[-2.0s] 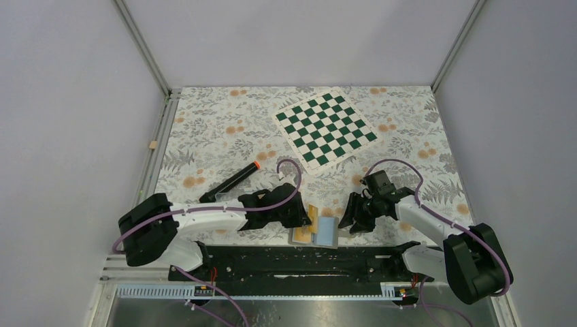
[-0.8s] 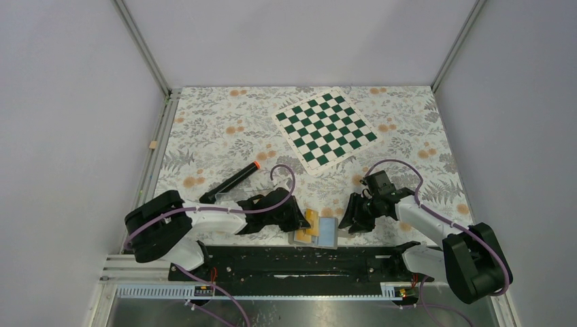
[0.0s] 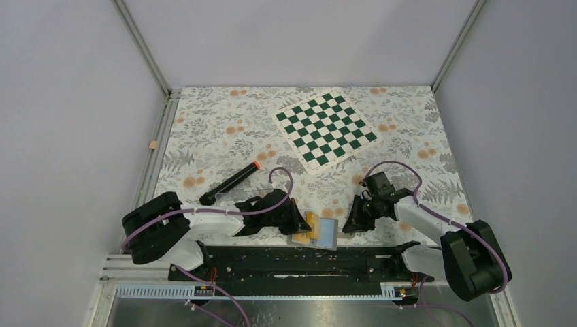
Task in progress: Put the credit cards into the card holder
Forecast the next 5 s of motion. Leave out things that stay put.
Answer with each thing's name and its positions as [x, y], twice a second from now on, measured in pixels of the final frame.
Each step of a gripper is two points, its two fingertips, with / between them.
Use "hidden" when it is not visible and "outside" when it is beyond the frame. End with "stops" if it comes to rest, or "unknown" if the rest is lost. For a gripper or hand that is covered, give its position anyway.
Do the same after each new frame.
gold credit card: [311, 226] [310, 229] [314, 233] [316, 234] [317, 237] [319, 238] [324, 238] [329, 238] [320, 240] stops
robot's left gripper: [310, 229]/[311, 229] [308, 234]/[309, 233] [312, 236]/[313, 236] [314, 238]/[314, 238] [315, 242]/[316, 242] [312, 244]/[323, 242] [319, 244]/[332, 243] [319, 242]/[338, 243] [298, 237]/[323, 241] [283, 235]/[305, 233] [289, 233]/[303, 231]
robot's right gripper: [343, 230]/[344, 230] [344, 230]/[344, 230] [344, 230]/[344, 230] [342, 231]/[342, 231] [340, 231]/[340, 231] [339, 231]/[339, 231] [339, 231]/[339, 231] [341, 231]/[341, 231] [347, 228]/[347, 228] [337, 226]/[337, 226] [312, 233]/[312, 233]

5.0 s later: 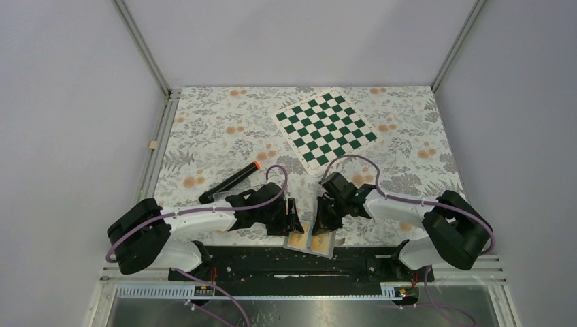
robot's left gripper: [289, 233]/[303, 231] [292, 234]/[306, 232] [291, 235]/[304, 235] [294, 233]/[301, 234] [288, 233]/[302, 236] [290, 234]/[302, 237] [288, 235]/[302, 238] [290, 237]/[291, 237] [293, 236]/[294, 236] [296, 233]/[302, 233] [299, 231]/[306, 232]

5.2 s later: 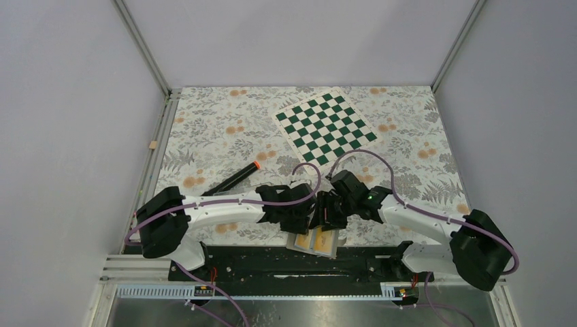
robot's left gripper: [298, 232]/[307, 233] [303, 233]/[310, 235] [307, 232]/[314, 234] [308, 233]/[310, 234] [310, 234]/[314, 235] [303, 235]/[309, 236] [290, 231]/[300, 233] [298, 223]/[309, 225] [302, 233]/[307, 234] [299, 236]/[306, 236] [294, 204]/[303, 202]
robot's right gripper: [309, 227]/[321, 229] [307, 224]/[325, 227] [311, 226]/[317, 227] [312, 225]/[317, 226] [312, 227]/[317, 228] [317, 229]/[318, 229] [324, 232]/[340, 234] [329, 232]/[347, 231] [329, 232]/[346, 232] [331, 235]/[347, 234] [314, 209]/[332, 209]

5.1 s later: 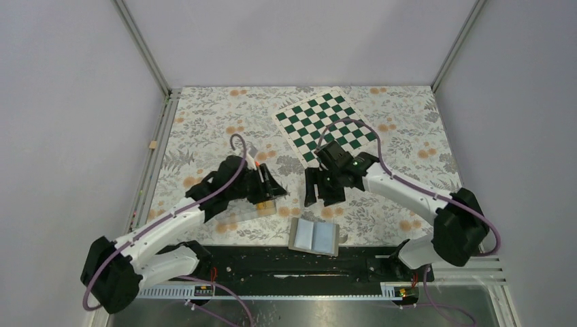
robot's left gripper: [277, 196]/[286, 192] [250, 208]/[258, 204] [251, 210]/[257, 207] [258, 207]/[259, 207] [261, 205]/[262, 205] [254, 207]/[258, 207] [257, 209]/[258, 208] [261, 207]/[261, 206] [254, 214]/[260, 213] stops
robot's right gripper: [305, 205]/[323, 204] [276, 201]/[288, 201] [272, 206]/[275, 206] stops

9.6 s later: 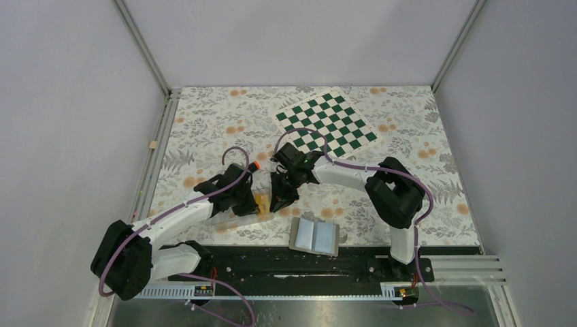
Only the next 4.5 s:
gold credit card: [262, 204] [261, 204] [261, 204] [258, 199] [256, 189] [286, 200] [312, 218] [313, 224] [306, 226] [305, 225]
robot's left gripper: [258, 211]/[259, 210] [264, 206]/[266, 206] [264, 208]/[264, 208] [259, 205]/[260, 205] [255, 188]/[255, 188] [285, 201]/[286, 201] [315, 223]/[316, 223] [307, 232]/[308, 231] [305, 228]/[305, 228] [304, 227]/[305, 226]
robot's right gripper: [271, 211]/[272, 211] [270, 212]/[271, 212] [270, 212]/[271, 212] [265, 207]/[277, 207] [276, 206]/[296, 204] [324, 219]/[343, 222] [332, 227]/[343, 229] [330, 238]/[334, 239] stops

